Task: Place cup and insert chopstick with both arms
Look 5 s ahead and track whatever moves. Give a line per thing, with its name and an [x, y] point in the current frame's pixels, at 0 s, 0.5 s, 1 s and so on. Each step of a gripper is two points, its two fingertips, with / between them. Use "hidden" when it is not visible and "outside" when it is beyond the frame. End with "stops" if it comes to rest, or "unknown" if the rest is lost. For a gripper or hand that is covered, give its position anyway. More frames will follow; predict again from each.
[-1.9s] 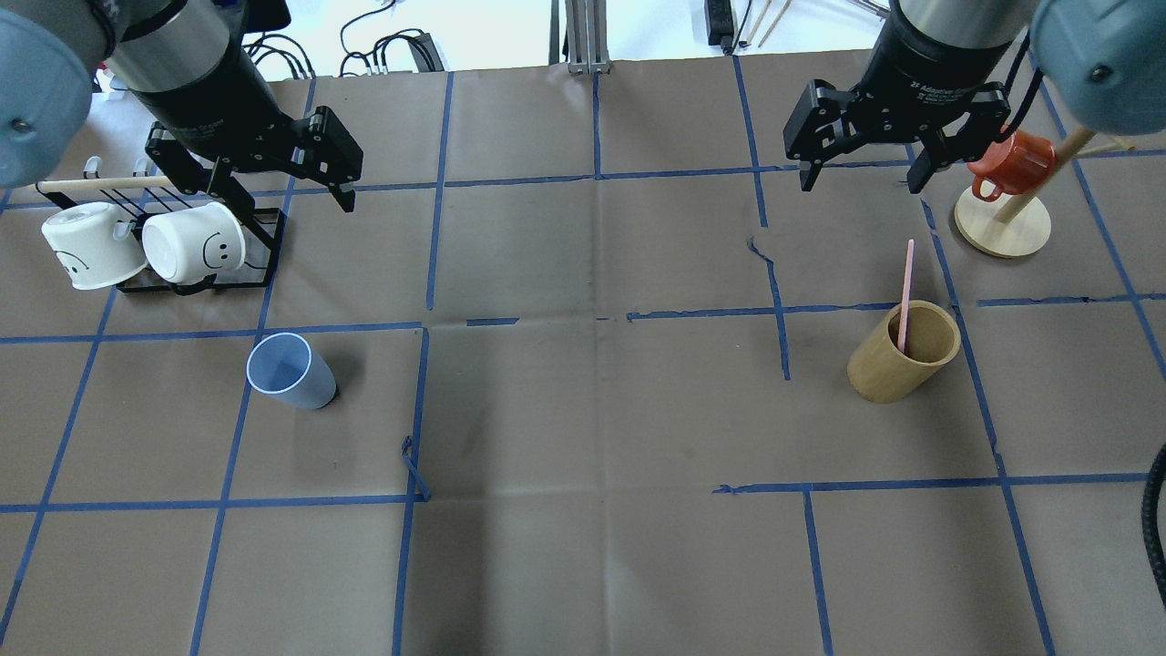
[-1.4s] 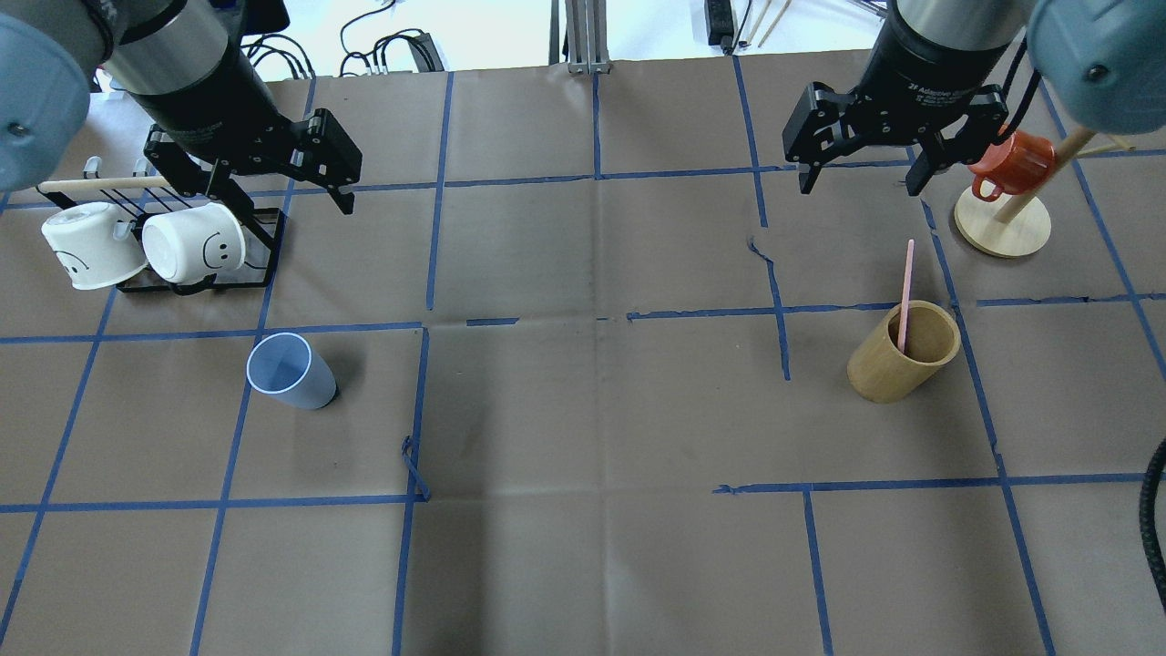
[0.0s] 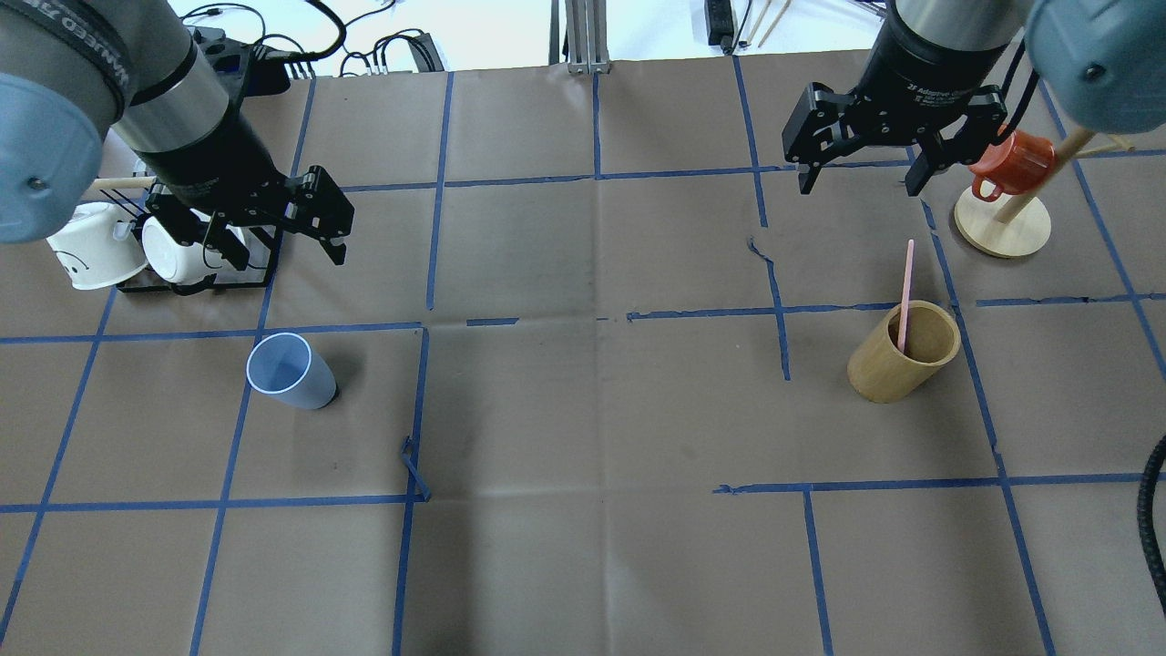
light blue cup: [291, 372] [291, 372] [291, 372] [296, 371] [312, 368] [407, 336] [511, 300] [579, 288] [601, 296] stops
robot's left gripper: [248, 262]/[337, 257] [253, 305]/[330, 303] [294, 349]/[361, 347] [312, 367]/[359, 366] [334, 364]/[340, 364] [383, 332]/[388, 331] [528, 279]/[532, 278] [610, 279]/[614, 279] [613, 292]/[628, 290] [581, 282]/[641, 275] [511, 236]/[591, 231]
robot's right gripper: [808, 186]/[906, 188] [823, 187]/[920, 185] [907, 189]/[1003, 182] [952, 199]/[1045, 191] [950, 215]/[1038, 203] [929, 246]/[1011, 234] [904, 268]/[983, 255] [897, 259]/[975, 246] [882, 267]/[955, 256] [897, 263]/[928, 258] [910, 254]/[919, 253]

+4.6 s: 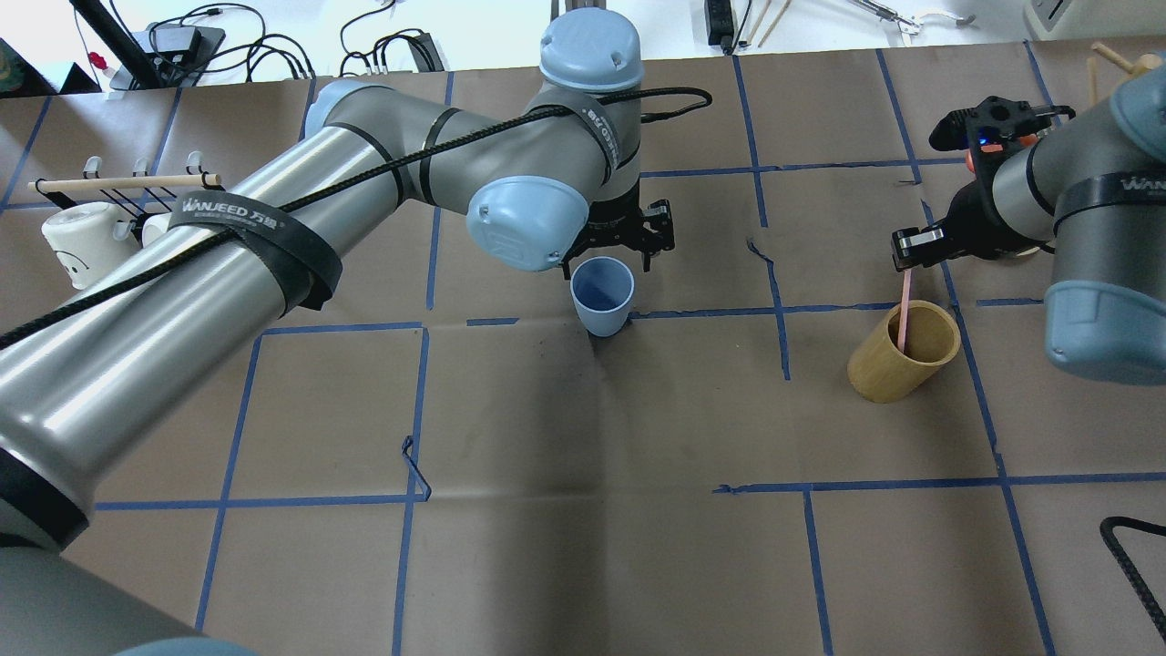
pink chopstick: [904, 312] [904, 304] [910, 286] [888, 259] [838, 231] [706, 199] [618, 192] [607, 213] [610, 234] [601, 247] [599, 250]
robot's left gripper: [570, 273]/[639, 265] [477, 222]/[561, 218] [336, 187]/[427, 187] [300, 203]/[393, 201] [293, 224]/[386, 221] [281, 216]/[375, 211] stops
robot's right gripper: [900, 261]/[925, 257] [913, 251]/[918, 250] [926, 202]/[931, 201] [958, 141]/[964, 141] [849, 131]/[855, 132] [706, 96]/[711, 97] [625, 99]/[631, 100] [612, 126]/[617, 127] [616, 158]/[621, 158] [601, 168]/[635, 170] [599, 145]/[676, 148]

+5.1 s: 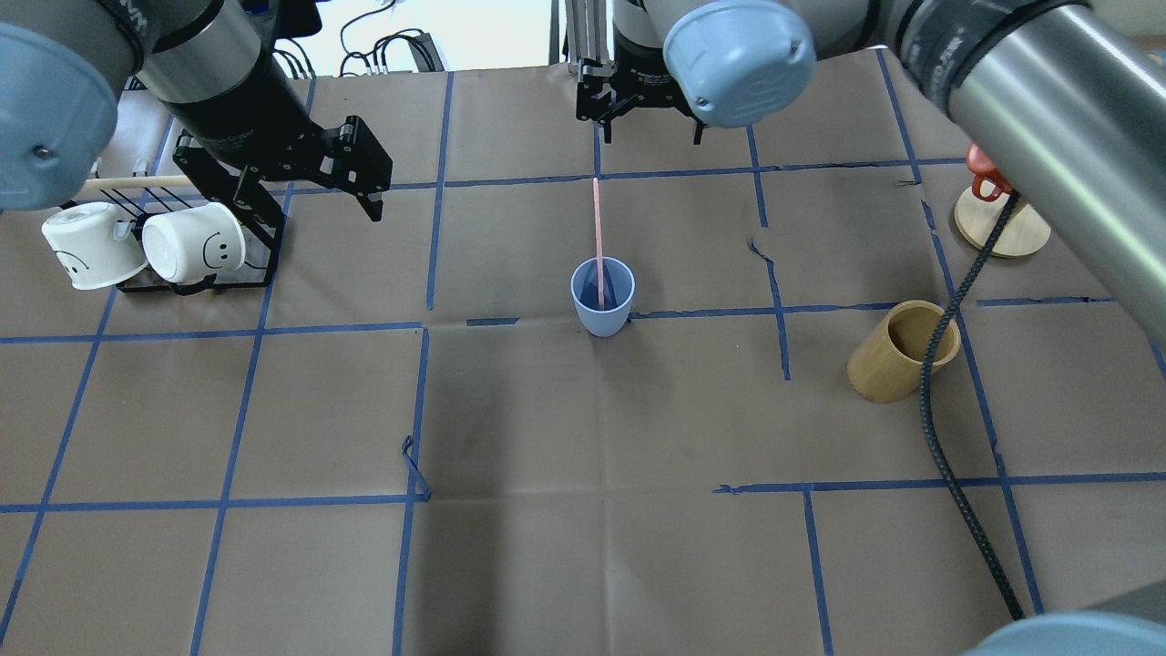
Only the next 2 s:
robot's right gripper: [617, 137]/[698, 138] [757, 137]/[851, 131] [818, 192]/[919, 186] stops

